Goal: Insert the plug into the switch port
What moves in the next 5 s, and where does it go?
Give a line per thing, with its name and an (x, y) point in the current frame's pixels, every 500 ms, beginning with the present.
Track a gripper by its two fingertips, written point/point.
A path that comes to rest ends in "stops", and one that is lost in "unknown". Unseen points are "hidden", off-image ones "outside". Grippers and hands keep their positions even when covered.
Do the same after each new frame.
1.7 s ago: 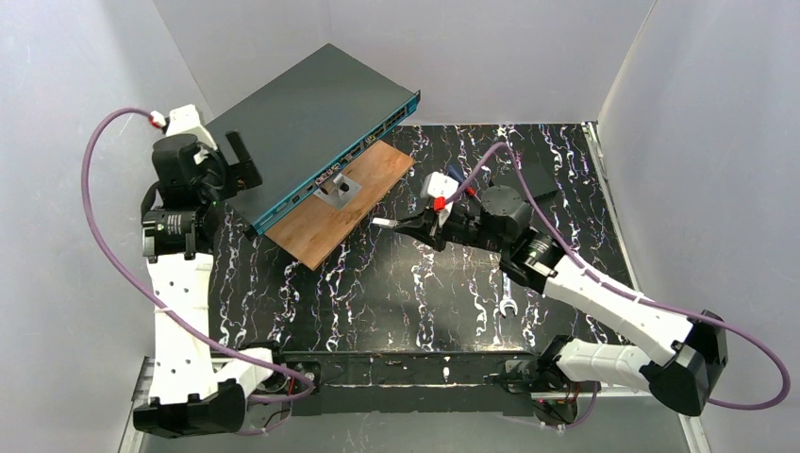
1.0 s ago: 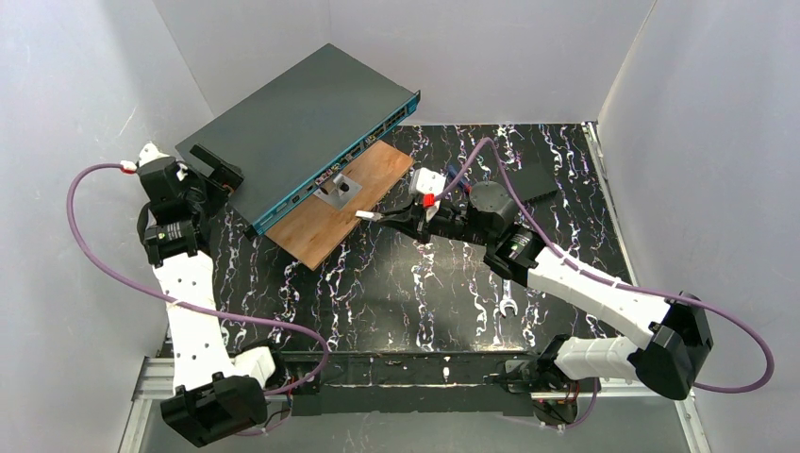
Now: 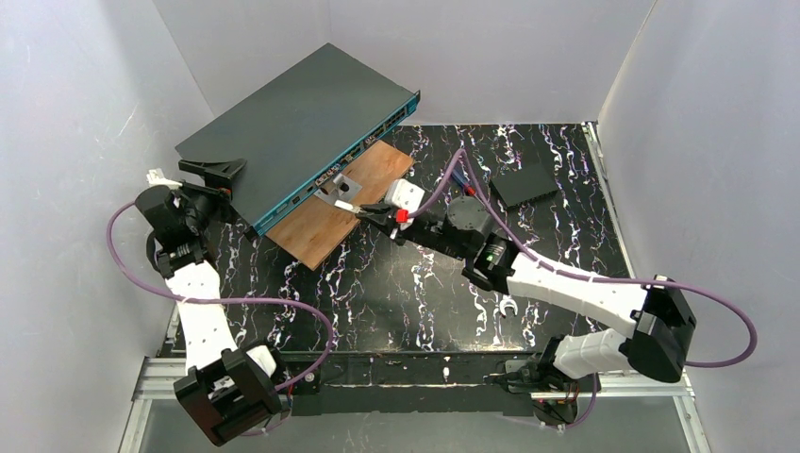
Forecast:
small silver plug module: (348, 206) (340, 194) (334, 184) stops
robot's right gripper: (359, 208)/(359, 208) (355, 200)/(355, 200) (340, 190)/(340, 190) stops

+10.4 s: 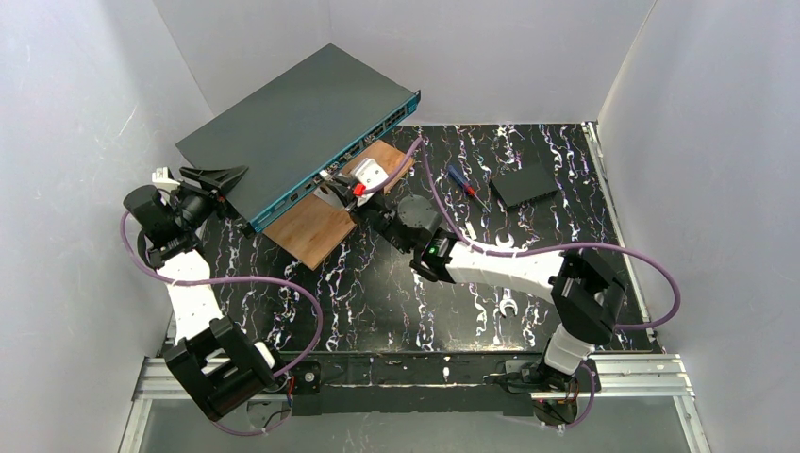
robot's right gripper: (330, 179)/(330, 179) (334, 179)/(334, 179) (336, 180)/(336, 180) (333, 179)/(333, 179) (327, 172)/(327, 172) (329, 177)/(342, 165) (343, 172)/(343, 172) (333, 184)/(333, 184) (330, 180)/(330, 180) (325, 176)/(325, 176) (324, 175)/(324, 175)

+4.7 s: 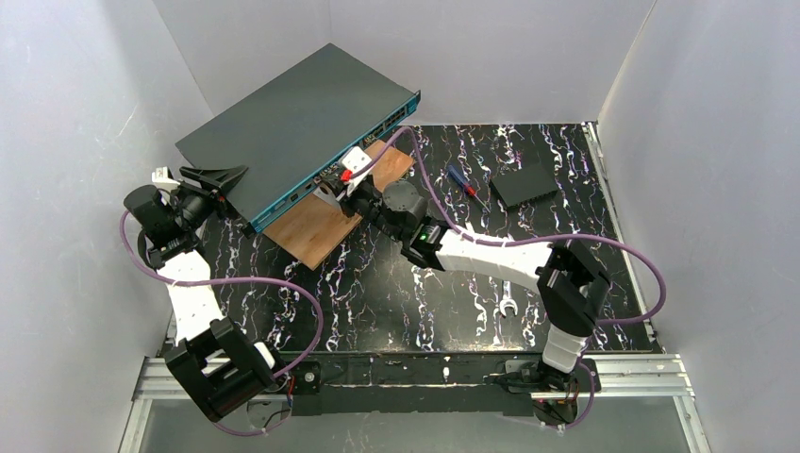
robot's left gripper: (251, 186)/(247, 169) (252, 188)/(248, 170) (250, 196)/(248, 171) (232, 223)/(241, 183) (206, 248)/(231, 208) (214, 238)/(259, 218) (244, 228)/(290, 228) (260, 227)/(304, 229) stops
robot's right gripper: (324, 176)/(324, 176) (327, 178)/(327, 178) (368, 192)/(389, 173) (419, 206)/(456, 187) (435, 228)/(472, 214) (460, 222)/(495, 218) (456, 228)/(487, 226) (448, 234)/(478, 232) (419, 241)/(447, 239) (421, 229)/(449, 223) (430, 218)/(457, 214)

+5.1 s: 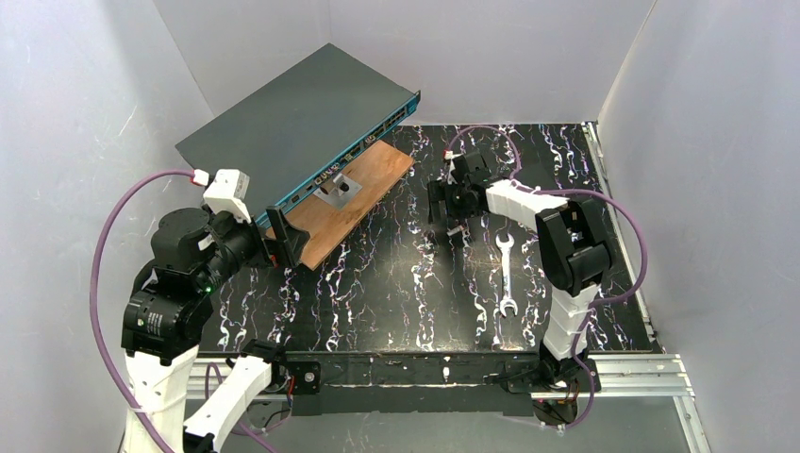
small silver plug module: (455, 231) hidden hidden hidden hidden hidden hidden (428, 201) (421, 204) (409, 207) (377, 198)
robot's left gripper: (266, 228)/(308, 231) (267, 229)/(309, 232) (268, 229)/(310, 233) (269, 229)/(310, 233) (269, 230)/(310, 233) (267, 230)/(309, 233) (245, 230)/(291, 227) (224, 202)/(272, 187) (183, 220)/(213, 184) (204, 222)/(205, 184) (215, 212)/(205, 179)
robot's right gripper: (430, 220)/(458, 217) (436, 235)/(463, 232) (436, 248)/(460, 244) (447, 252)/(462, 250) (449, 249)/(460, 248) (450, 245)/(455, 244) (453, 248)/(457, 247) (439, 217)/(443, 215) (426, 212)/(429, 209) (416, 215)/(419, 212) (380, 206)/(383, 202)

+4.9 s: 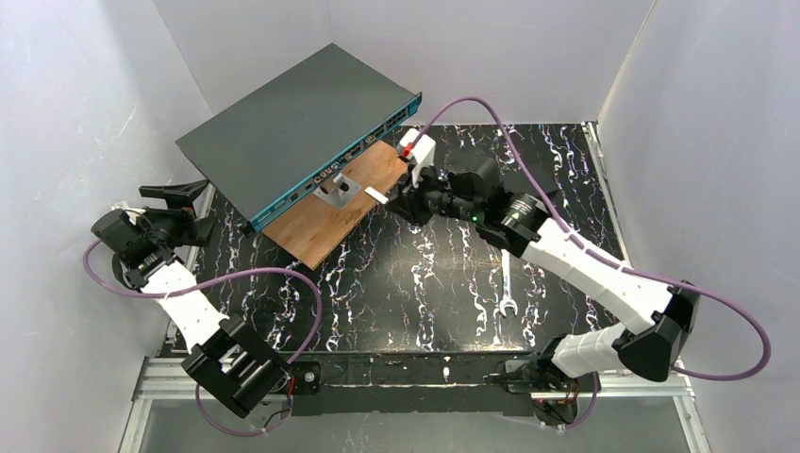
small silver plug module: (378, 196) (371, 205) (372, 203) (349, 198) (333, 190) (325, 186) stops
robot's left gripper: (215, 213)/(205, 179) (206, 213)/(200, 175) (216, 211)/(207, 174) (226, 200)/(217, 170) (234, 185)/(230, 167) stops
robot's right gripper: (384, 205)/(387, 202) (378, 213)/(381, 209) (379, 212)/(382, 208) (351, 208)/(354, 205) (339, 198)/(342, 195) (331, 198)/(335, 195) (332, 195)/(336, 192) stops

